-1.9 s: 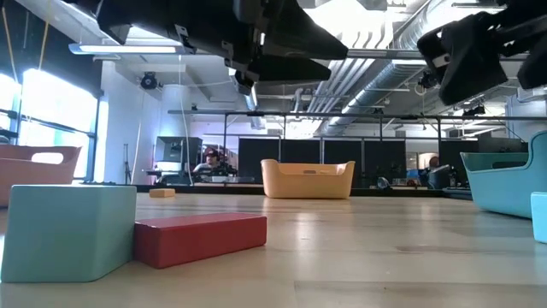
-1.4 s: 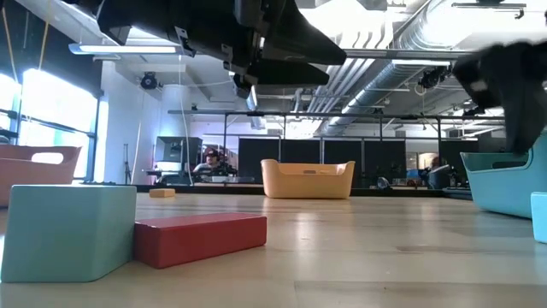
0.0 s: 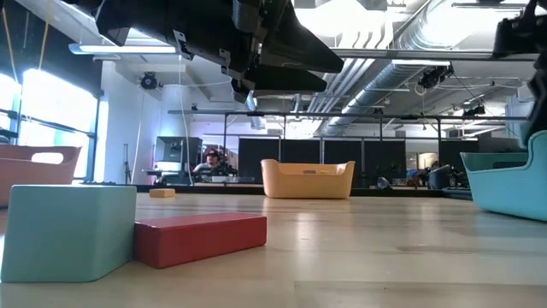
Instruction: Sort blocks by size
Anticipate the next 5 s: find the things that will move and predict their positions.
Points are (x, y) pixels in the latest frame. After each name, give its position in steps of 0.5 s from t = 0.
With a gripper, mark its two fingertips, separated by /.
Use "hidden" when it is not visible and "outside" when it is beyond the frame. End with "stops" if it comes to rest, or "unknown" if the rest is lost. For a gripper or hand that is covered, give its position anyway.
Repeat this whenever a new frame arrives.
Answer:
robot's left gripper: (326, 86)/(341, 69) (325, 89)/(340, 72) (326, 31)/(329, 20) (158, 104)/(122, 82) outside outside outside outside (202, 170)/(210, 167) (343, 48)/(345, 30) outside
robot's right gripper: (524, 145)/(522, 144) (545, 155)/(543, 153) (439, 58)/(442, 66) (411, 84)/(419, 85) (410, 95)/(418, 93) (409, 95)/(418, 93) (409, 94)/(418, 92) (409, 94)/(418, 92) (400, 83)/(402, 81) (387, 6)/(373, 8) outside

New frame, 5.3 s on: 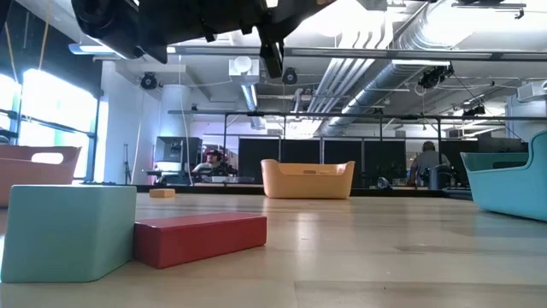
flat red block: (201, 239) (201, 239) (201, 239) (201, 239) (201, 239) (201, 239) (201, 239) (201, 239) (201, 239) (193, 239) (155, 241)
large teal block: (69, 233) (69, 233) (69, 233) (69, 233) (69, 233) (69, 233) (69, 233) (69, 233) (69, 233) (66, 233) (47, 236)
robot's left gripper: outside outside outside (345, 7)/outside (345, 17)/outside (345, 24)/outside (344, 27)/outside (306, 63)/(314, 38) (218, 94)/(227, 78) (145, 122)/(158, 119) (148, 110)/(161, 107)
robot's right gripper: outside outside (320, 5)/outside (423, 2)/(412, 7) outside outside (517, 144)/(510, 134) (399, 64)/(395, 64) (352, 55)/(313, 71) (261, 213)/(206, 206) (227, 227)/(199, 221)

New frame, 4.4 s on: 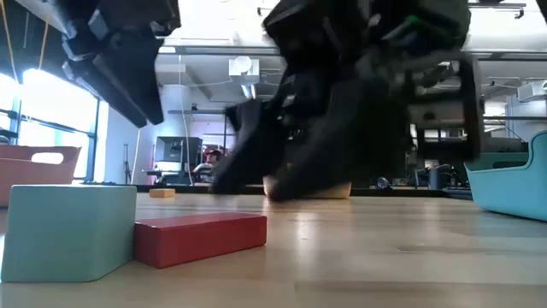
flat red block: (201, 239) (163, 241) (125, 243) (103, 244) (99, 245) (144, 233) (228, 210) (238, 209) (238, 209) (242, 209) (233, 189)
large teal block: (69, 233) (51, 236) (32, 239) (21, 240) (21, 240) (18, 241) stops
robot's left gripper: (147, 125)/(161, 122) (148, 110)/(161, 107) (151, 107)/(163, 106) (157, 104)/(174, 101) (162, 99)/(181, 94) (169, 96)/(189, 89) (170, 87)/(189, 76) (201, 145)/(208, 138) (253, 144)/(238, 141) (248, 174)/(219, 181) (257, 221)/(236, 232)
robot's right gripper: (276, 188)/(223, 183) (236, 236)/(196, 232) (212, 155)/(194, 153) (148, 148)/(132, 150) (126, 163)/(124, 164) (103, 225)/(103, 225) (275, 136)/(275, 136) (326, 133)/(323, 135) (325, 153)/(317, 152) (332, 159)/(324, 158) (340, 153)/(329, 155)

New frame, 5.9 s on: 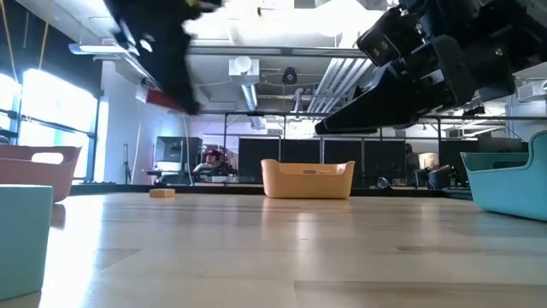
large teal block: (14, 241) (14, 241) (14, 241) (14, 241) (14, 241) (14, 241) (44, 237) (166, 211) (221, 187) (275, 162) (351, 157)
robot's left gripper: (191, 112)/(195, 115) outside outside (18, 134)/(28, 129) (130, 101)/(29, 48) (24, 167)/outside (121, 241)/outside (172, 277)/(157, 287) (288, 182)/(293, 172) (297, 176)/(300, 165) (299, 173)/(302, 161)
robot's right gripper: (325, 126)/(316, 130) (325, 126)/(316, 131) (325, 127)/(315, 131) (325, 127)/(315, 131) (325, 126)/(315, 131) (323, 124)/(315, 131) (323, 124)/(315, 131) (326, 126)/(316, 130) (326, 67)/(302, 60) (323, 155)/(287, 118) (295, 182)/(275, 152)

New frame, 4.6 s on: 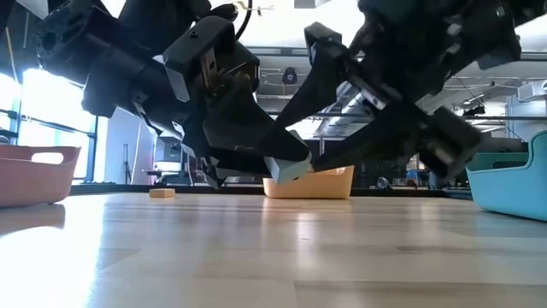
large teal block: (286, 157) (368, 157) (449, 157) (530, 157) hidden hidden hidden hidden hidden hidden hidden
flat orange block: (162, 192) (162, 192) (162, 192) (162, 192) (162, 192) (162, 192) (162, 192) (162, 192) (168, 181) (175, 166) (160, 124)
robot's left gripper: (298, 175)/(301, 163) (299, 174)/(303, 160) (299, 175)/(308, 151) (298, 171)/(310, 154) (298, 171)/(310, 154) (242, 156)/(258, 153) (168, 158)/(185, 162) (159, 177)/(182, 178) (154, 197)/(177, 198) (172, 194)/(180, 195) (177, 124)/(184, 123)
robot's right gripper: (312, 165)/(280, 126) (291, 177)/(277, 154) (386, 158)/(370, 144) outside/(545, 162) (523, 166)/(505, 163) (425, 97)/(422, 93) (390, 64)/(381, 76) (391, 68)/(382, 79) (387, 68)/(379, 79) (388, 70)/(380, 82) (386, 65)/(378, 78)

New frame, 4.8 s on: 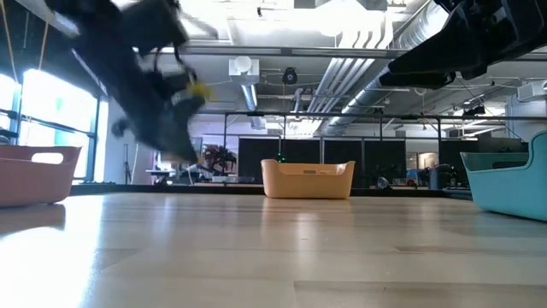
flat orange block: (179, 157) (94, 120) (9, 139) hidden hidden hidden hidden hidden hidden hidden hidden
robot's left gripper: (186, 163)/(193, 163) (79, 116)/(87, 117) outside outside outside (9, 156)/(37, 161) (147, 104)/(160, 93) (247, 16)/(248, 13) (188, 23)/(188, 23) (158, 44)/(158, 44) (136, 37)/(136, 37)
robot's right gripper: (388, 70)/(380, 81) (386, 63)/(378, 77) (383, 64)/(376, 77) (381, 65)/(375, 78) (381, 65)/(375, 78) (382, 66)/(375, 78) (418, 37)/(406, 55) (487, 11)/(475, 19) outside (520, 0)/(519, 0) (476, 39)/(476, 39)

